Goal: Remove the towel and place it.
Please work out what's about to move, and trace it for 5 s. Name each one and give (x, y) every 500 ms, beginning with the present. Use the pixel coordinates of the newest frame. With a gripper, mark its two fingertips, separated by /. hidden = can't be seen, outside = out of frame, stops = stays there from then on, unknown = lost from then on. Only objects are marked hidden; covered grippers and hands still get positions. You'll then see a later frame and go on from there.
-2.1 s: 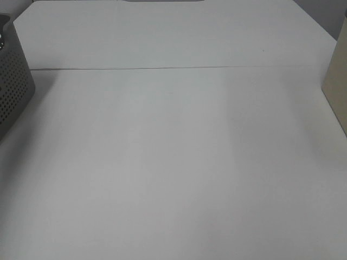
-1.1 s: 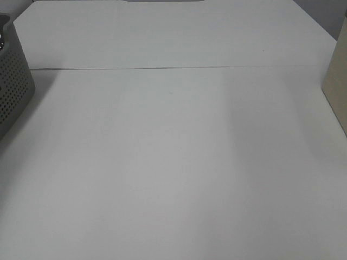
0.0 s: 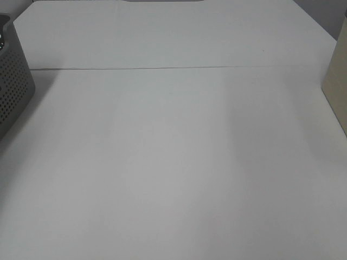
dark gray towel: hidden hidden hidden hidden hidden hidden hidden (62, 65) (65, 70) (67, 71) (70, 71)
right gripper: outside outside outside outside outside outside outside (304, 128)/(336, 90) (254, 99)/(275, 68) (175, 101)/(191, 75) (130, 121)/(152, 90)

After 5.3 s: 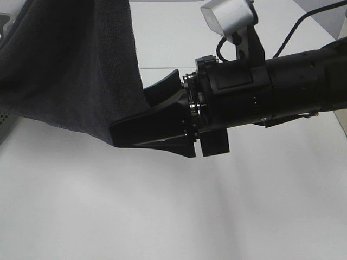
dark gray towel: (73, 71) (74, 72) (78, 68) (87, 72) (100, 69) (113, 65) (174, 62) (173, 61) (149, 56) (153, 42) (153, 38)
right gripper: (111, 135)/(140, 99) (117, 126)/(127, 115) (123, 127)/(126, 123) (148, 116)/(150, 113) outside outside outside outside outside outside outside

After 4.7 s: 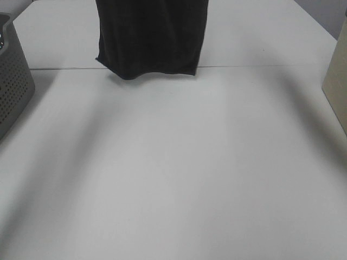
dark gray towel: (152, 35) (154, 40) (162, 42) (160, 41) (154, 42) (144, 45) (149, 68) (162, 132) (157, 179) (157, 184) (157, 189)
right gripper: outside outside outside outside outside outside (272, 31)/(275, 34) (287, 90)/(292, 94) outside outside outside

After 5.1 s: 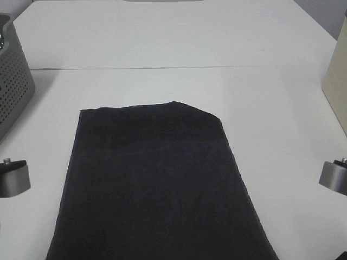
left gripper: outside outside outside outside outside outside (86, 169)/(128, 175) (58, 138)/(97, 136) (46, 120)/(79, 110) (59, 121)/(88, 110) (70, 118)/(96, 107)
right gripper: outside outside outside outside outside outside (238, 141)/(274, 147) (252, 108)/(284, 117) (242, 87)/(266, 98) (221, 93)/(240, 103) (213, 105)/(229, 115)

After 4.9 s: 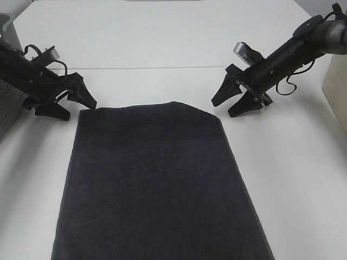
dark gray towel: (158, 190) (160, 190) (162, 190) (165, 189) (164, 179) (170, 168) (173, 162) (173, 168) (172, 166) (172, 170) (171, 172)
left gripper: (68, 118)/(94, 107) (87, 119)/(105, 111) (107, 119)/(116, 114) (120, 115)/(124, 112) (121, 76)/(124, 73) (118, 58)/(122, 55) (122, 47)/(125, 44) (129, 55)/(132, 53) (131, 54)/(134, 51) (131, 62)/(135, 52) (132, 64)/(140, 53)
right gripper: (214, 105)/(231, 115) (207, 107)/(218, 114) (200, 109)/(206, 112) (195, 108)/(198, 109) (202, 88)/(204, 89) (201, 49)/(203, 51) (192, 34)/(194, 36) (192, 48)/(194, 50) (197, 51)/(200, 54) (198, 56)/(205, 63) (199, 56)/(209, 65)

